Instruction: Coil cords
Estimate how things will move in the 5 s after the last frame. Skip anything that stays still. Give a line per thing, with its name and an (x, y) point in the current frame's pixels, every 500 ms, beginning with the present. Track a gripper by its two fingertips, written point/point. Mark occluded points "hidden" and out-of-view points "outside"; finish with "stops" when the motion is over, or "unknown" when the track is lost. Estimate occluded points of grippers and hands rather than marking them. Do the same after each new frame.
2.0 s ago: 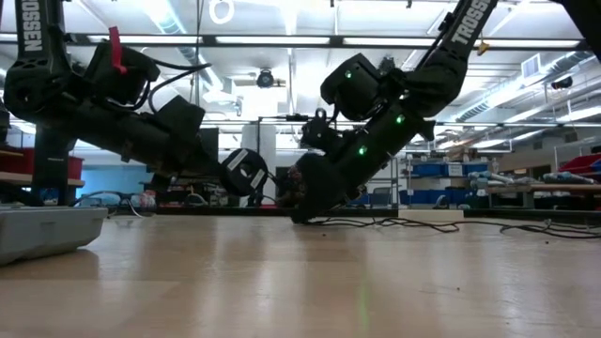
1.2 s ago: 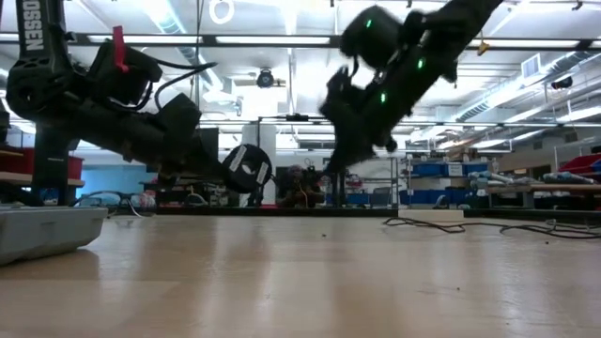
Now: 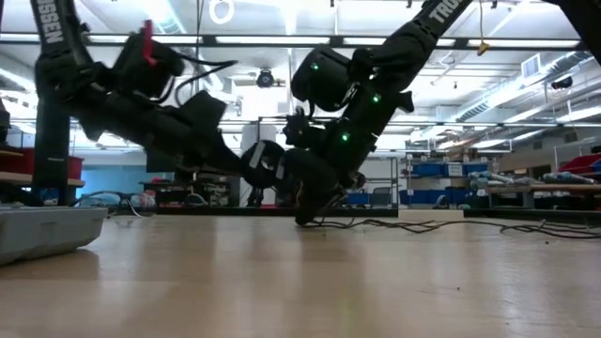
black cord spool with white labels: (264, 164) (244, 171) (239, 166) (241, 168) (239, 181) (250, 186) (256, 178) (256, 174) (261, 153) (268, 113) (267, 98)
robot's left gripper: (251, 172)/(251, 172) (231, 180)/(231, 180) (226, 176)/(226, 176) (228, 173)/(228, 173) (223, 191)/(223, 190) (238, 195)/(238, 195) (245, 183)/(245, 183) (247, 178)/(247, 178) (252, 167)/(252, 165) (264, 119)/(264, 114) (264, 108)/(263, 103)
robot's right gripper: (304, 228)/(305, 227) (357, 209)/(358, 209) (425, 149)/(425, 148) (346, 115)/(346, 116) (276, 149)/(278, 151) (261, 161)/(263, 163) (267, 170)/(268, 172) (266, 168)/(266, 168) (268, 150)/(268, 150) (278, 102)/(278, 102) (277, 98)/(277, 98)

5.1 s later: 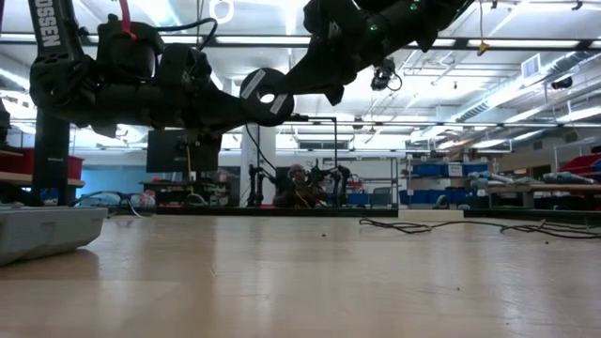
black cord spool with white labels: (267, 97) (263, 128) (256, 146) (252, 160) (252, 159) (254, 150) (257, 146) (262, 147) (278, 165) (286, 136) (281, 125)
robot's left gripper: (263, 106)/(262, 103) (255, 138)/(255, 138) (242, 164)/(242, 164) (241, 169)/(241, 169) (241, 168)/(241, 168) (245, 158)/(245, 158) (247, 156)/(247, 156) (248, 163)/(248, 163) (265, 172)/(265, 172) (276, 145)/(276, 145) (280, 130)/(280, 130)
robot's right gripper: (276, 97)/(276, 97) (300, 117)/(301, 121) (310, 136)/(311, 138) (291, 196)/(296, 199) (295, 218)/(301, 220) (280, 236)/(285, 237) (307, 181)/(307, 181) (306, 110)/(307, 110) (254, 99)/(254, 99) (262, 151)/(262, 151) (314, 189)/(314, 189)

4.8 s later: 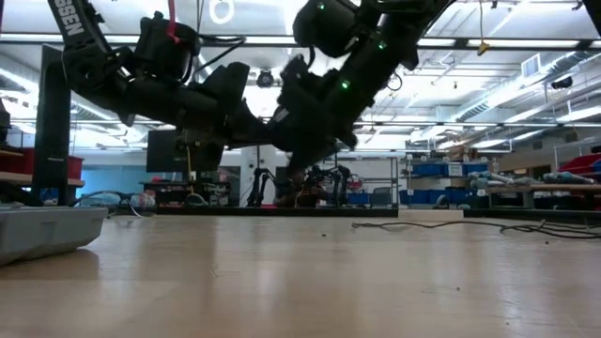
black cord spool with white labels: (289, 128) (269, 122) (248, 136) (268, 160) (285, 169) (297, 149) (292, 137) (276, 152) (258, 174) (249, 185) (249, 186)
robot's left gripper: (280, 137)/(280, 137) (259, 134)/(259, 134) (238, 149)/(238, 149) (254, 161)/(254, 161) (271, 175)/(271, 175) (284, 154)/(284, 154) (280, 145)/(280, 145) (263, 178)/(263, 178) (250, 197)/(250, 197) (237, 212)/(237, 212) (237, 213)/(237, 213)
robot's right gripper: (289, 176)/(289, 176) (349, 189)/(349, 189) (365, 140)/(365, 140) (342, 133)/(342, 133) (271, 128)/(271, 128) (285, 188)/(285, 188) (341, 167)/(341, 167) (308, 119)/(308, 119) (344, 167)/(344, 168) (385, 173)/(385, 174) (343, 177)/(347, 181)

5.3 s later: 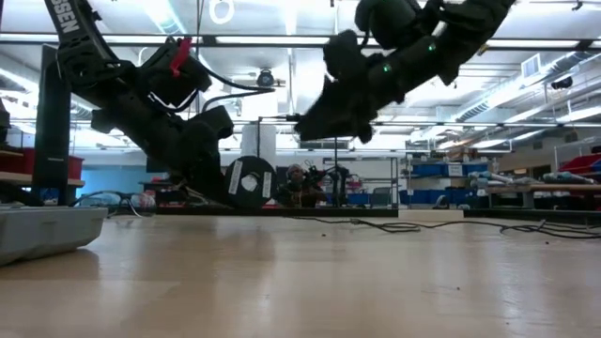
black cord spool with white labels: (250, 182) (246, 185) (246, 182) (250, 162) (256, 142) (257, 140) (259, 143) (260, 145) (260, 146) (262, 149) (264, 153)
robot's left gripper: (241, 208)/(241, 208) (237, 212)/(237, 212) (243, 205)/(243, 205) (250, 173)/(249, 169) (252, 154)/(250, 149) (240, 142)/(237, 136) (246, 143)/(244, 137) (249, 139)/(246, 133) (249, 133)/(249, 133) (254, 102)/(254, 102) (255, 140)/(254, 138)
robot's right gripper: (296, 131)/(301, 138) (256, 160)/(259, 163) (260, 181)/(260, 182) (261, 165)/(261, 165) (259, 155)/(259, 155) (256, 153)/(256, 153) (258, 156)/(258, 156) (260, 159)/(260, 159) (264, 167)/(264, 167) (271, 177)/(271, 177) (272, 178)/(272, 178)

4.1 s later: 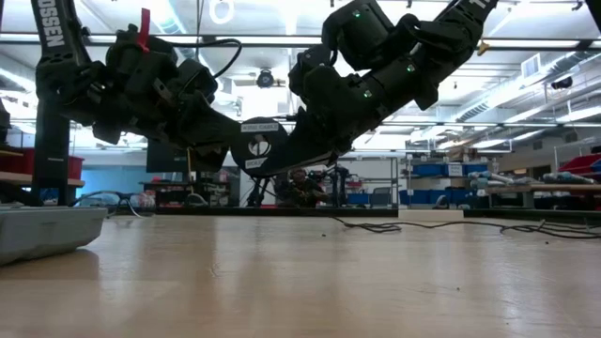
black cord spool with white labels: (260, 146) (262, 150) (264, 153) (266, 157) (265, 158) (264, 159) (259, 163) (241, 180) (239, 183) (240, 182) (245, 187)
robot's left gripper: (249, 134)/(249, 133) (255, 102)/(255, 102) (254, 143)/(252, 139) (253, 145)/(249, 137) (251, 147)/(247, 141) (252, 146)/(252, 146) (244, 165)/(244, 165) (225, 176)/(225, 176) (221, 185)/(221, 185) stops
robot's right gripper: (264, 167)/(264, 167) (271, 177)/(271, 177) (272, 178)/(272, 178) (271, 176)/(271, 177) (264, 167)/(264, 167) (262, 161)/(263, 162) (321, 147)/(323, 150) (308, 169)/(312, 173) (293, 206)/(298, 206) (312, 233)/(313, 233) (345, 193)/(345, 193)

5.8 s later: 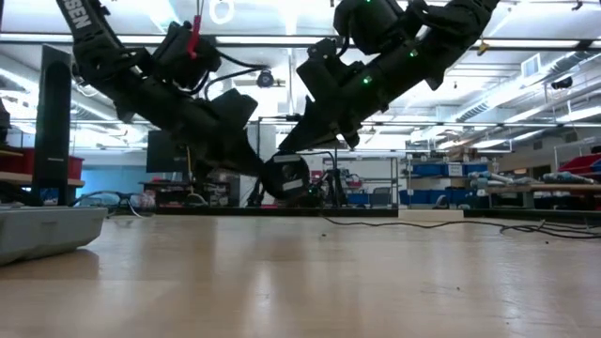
black cord spool with white labels: (285, 176) (296, 156) (281, 179) (269, 189) (261, 192) (257, 195) (259, 195) (263, 192) (274, 177) (275, 176) (256, 184)
thin black cord: (428, 224) (430, 224) (430, 224) (431, 224) (432, 224) (435, 222) (441, 218) (441, 203) (445, 222) (447, 227) (449, 227)
robot's left gripper: (269, 174)/(269, 174) (287, 143)/(287, 143) (260, 184)/(260, 184) (241, 196)/(241, 196) (236, 197)/(236, 197) (240, 195)/(240, 195) (243, 195)/(243, 195) (246, 193)/(246, 193) (258, 178)/(258, 178) (257, 177)/(257, 177) (235, 189)/(235, 189)
robot's right gripper: (281, 148)/(281, 148) (290, 160)/(290, 160) (307, 182)/(309, 182) (306, 182)/(308, 184) (298, 170)/(302, 173) (303, 238)/(307, 239) (357, 203)/(357, 203) (297, 127)/(297, 127) (245, 174)/(245, 174) (305, 227)/(305, 227) (331, 228)/(332, 228)

